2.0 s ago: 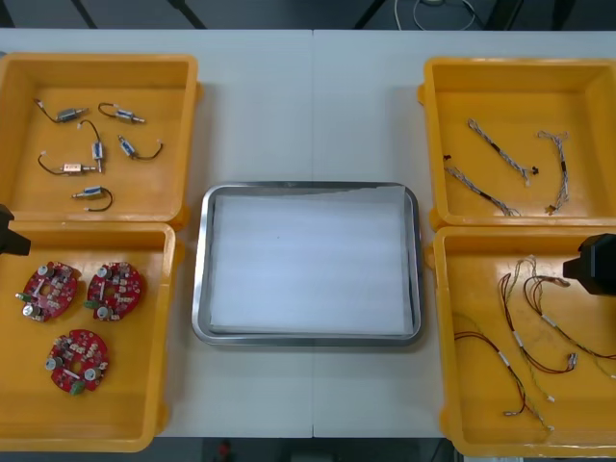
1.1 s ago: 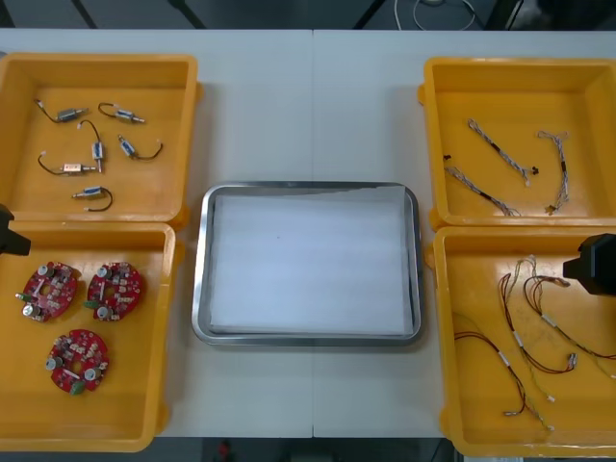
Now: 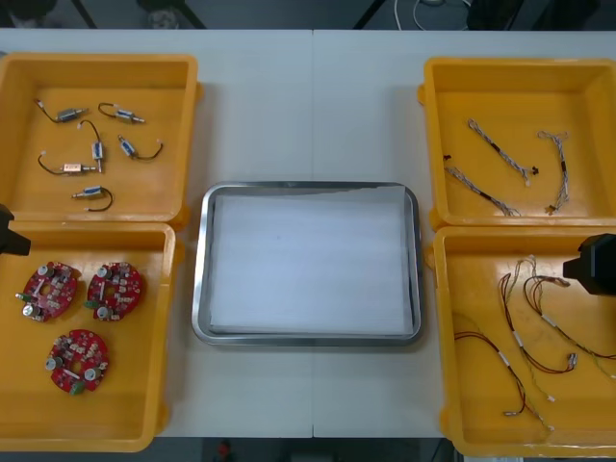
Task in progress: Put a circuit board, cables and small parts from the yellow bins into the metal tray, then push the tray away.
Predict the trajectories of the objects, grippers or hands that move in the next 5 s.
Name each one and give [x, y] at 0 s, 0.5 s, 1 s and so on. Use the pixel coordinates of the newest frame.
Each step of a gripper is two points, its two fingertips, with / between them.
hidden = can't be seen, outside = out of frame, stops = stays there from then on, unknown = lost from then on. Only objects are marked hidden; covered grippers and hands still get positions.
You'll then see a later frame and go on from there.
robot's left gripper: [28, 249]/outside [28, 249]/outside [28, 249]/outside [28, 249]/outside [28, 249]/outside [35, 271]/outside [40, 274]/[5, 277] [31, 287]/outside [33, 299]/[3, 298] [43, 313]/[14, 313] [51, 312]/[23, 312]
robot's right gripper: [564, 272]/[602, 277] [564, 272]/[602, 277] [564, 272]/[602, 277] [564, 272]/[602, 277] [565, 272]/[603, 277] [571, 314]/[609, 319] [562, 324]/[596, 322] [549, 331]/[578, 323] [538, 332]/[565, 321] [545, 328]/[556, 323] [553, 331]/[553, 331]

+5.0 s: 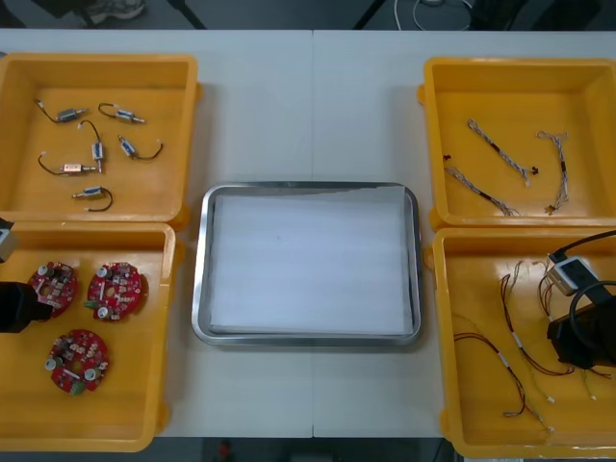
round red circuit board: [50, 292] [54, 292] [59, 292] [59, 299] [53, 289] [85, 268] [144, 247] [208, 243] [255, 264] [262, 279] [263, 286]
round red circuit board: [115, 291] [118, 294] [122, 297] stops
red, black and yellow cable: [564, 327] [580, 304] [596, 280] [583, 272] [566, 269] [556, 269] [551, 269] stops
robot's left gripper: [51, 312]/[23, 312] [54, 314]/[26, 314] [46, 314]/[37, 314] [47, 314]/[38, 314] [30, 312]/[20, 311] [38, 273]/[27, 273] [117, 260]/[107, 257] [190, 258]/[179, 255] [235, 287]/[226, 283] [241, 296]/[231, 293] [251, 305]/[242, 301]
robot's right gripper: [553, 331]/[553, 331] [594, 327]/[595, 326] [598, 292]/[599, 292] [582, 271]/[583, 270] [564, 273]/[564, 273] [543, 273]/[544, 273] stops

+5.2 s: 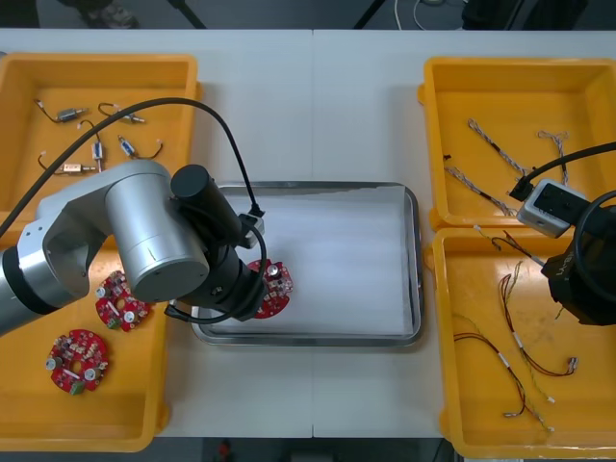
red, black and yellow cable: [549, 269] [549, 269] [546, 262] [483, 248] [404, 233] [363, 249] [351, 277] [349, 291] stops
robot's left gripper: [245, 303]/[236, 300] [253, 305]/[225, 294] [235, 291]/[205, 281] [213, 220]/[179, 216] [169, 158]/[136, 160] [119, 132]/[85, 132] [92, 113]/[62, 109] [87, 98]/[56, 98] [76, 98]/[46, 94] [75, 103]/[46, 101] [87, 110]/[59, 107]
robot's right gripper: [545, 272]/[545, 271] [545, 272]/[545, 271] [546, 267]/[546, 267] [494, 247]/[495, 246] [404, 232]/[404, 232] [367, 253]/[367, 253] [353, 276]/[353, 276] [351, 302]/[351, 300] [348, 314]/[346, 282] [359, 299]/[362, 265] [369, 224]/[382, 190]

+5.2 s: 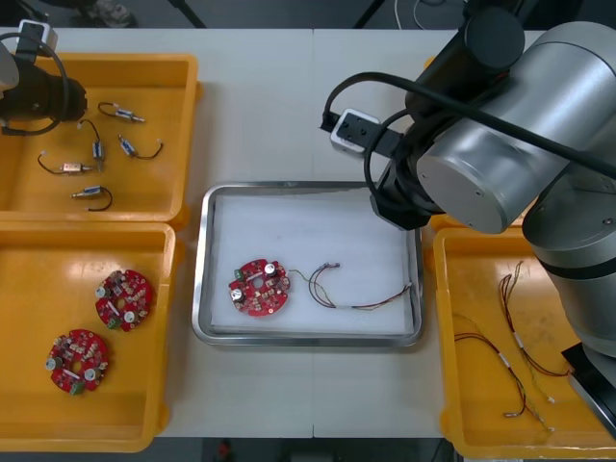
small metal solenoid with wire: [64, 115] [64, 115] hidden hidden hidden hidden hidden hidden [50, 101] [87, 115] [175, 138]
twisted black and white cable: hidden [559, 170] [559, 170] [559, 170] [559, 170] [559, 170] [559, 170] [559, 170] [564, 167] [582, 159] [588, 145]
robot's left gripper: [85, 104]/[57, 100] [82, 98]/[53, 94] [81, 108]/[52, 103] [80, 117]/[51, 111] [75, 115]/[60, 113] [74, 119]/[66, 117] [80, 127]/[72, 126] [66, 114]/[57, 112] [65, 102]/[56, 100] [101, 112]/[91, 109] [194, 149]/[184, 147]
robot's right gripper: [383, 204]/[401, 171] [458, 165]/[484, 138] [526, 155]/[559, 139] [553, 172]/[587, 164] [560, 156]/[593, 153] [555, 162]/[586, 161] [541, 175]/[570, 176] [542, 178]/[570, 181] [560, 179]/[560, 179] [585, 165]/[585, 165] [594, 147]/[594, 147]

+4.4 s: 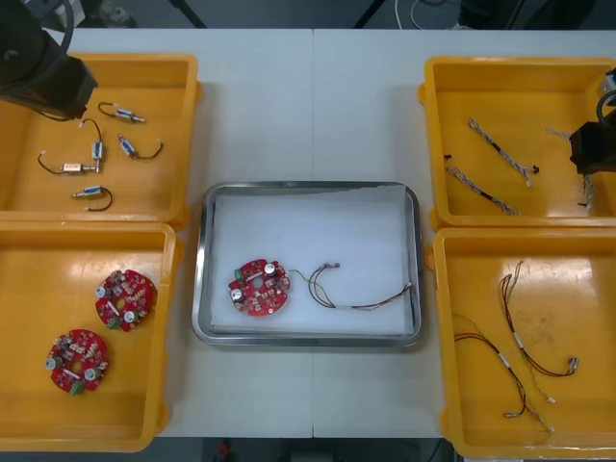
small metal solenoid with wire: [65, 109] [175, 138] hidden hidden hidden hidden [261, 239] stops
twisted black and white cable: [579, 162] [593, 147] [567, 137] [542, 126] [521, 123] [504, 125] [480, 134] [428, 171] [375, 208] [343, 231] [343, 233]
robot's left gripper: [83, 113]/[73, 111] [184, 139]/[174, 138] [225, 197]/[216, 195] [246, 221]/[238, 218] [250, 227]/[242, 224] [263, 235]/[236, 225] [237, 213]/[206, 205] [187, 165]/[153, 162] [136, 139]/[102, 143] [112, 134]/[78, 144] [82, 131]/[51, 145]
robot's right gripper: [580, 170]/[581, 170] [595, 157]/[596, 157] [564, 136]/[564, 136] [540, 129]/[540, 129] [536, 129]/[536, 129] [530, 128]/[530, 128] [487, 136]/[488, 136] [402, 190]/[402, 190] [351, 215]/[351, 215] [348, 226]/[348, 226] [351, 242]/[353, 222]

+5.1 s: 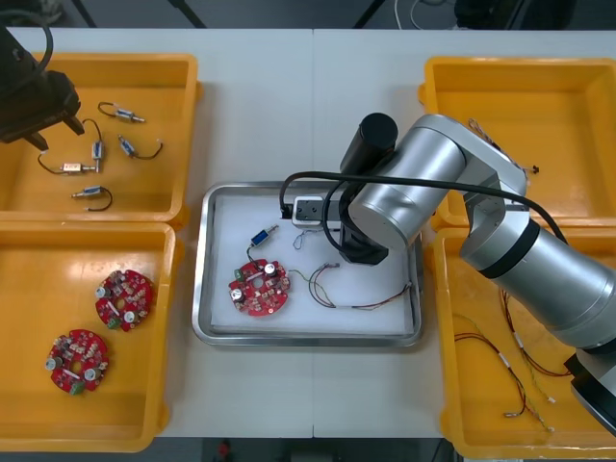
small metal solenoid with wire: [70, 168] [70, 168] [70, 168] [70, 168] [70, 169] [69, 169] [68, 170] [47, 148] [51, 120] [131, 137] [198, 176]
robot's left gripper: [81, 133]/[50, 146] [76, 151]/[49, 168] [73, 159]/[48, 176] [75, 157]/[52, 175] [80, 161]/[57, 178] [78, 165]/[62, 178] [74, 170]/[67, 175] [58, 148]/[50, 153] [53, 119]/[42, 123] [138, 123]/[128, 127] [229, 180]/[219, 181]
robot's right gripper: [350, 248]/[353, 219] [383, 238]/[388, 208] [421, 183]/[442, 157] [468, 178]/[499, 164] [539, 209]/[576, 205] [565, 254]/[603, 252] [576, 259]/[614, 259] [577, 270]/outside stops

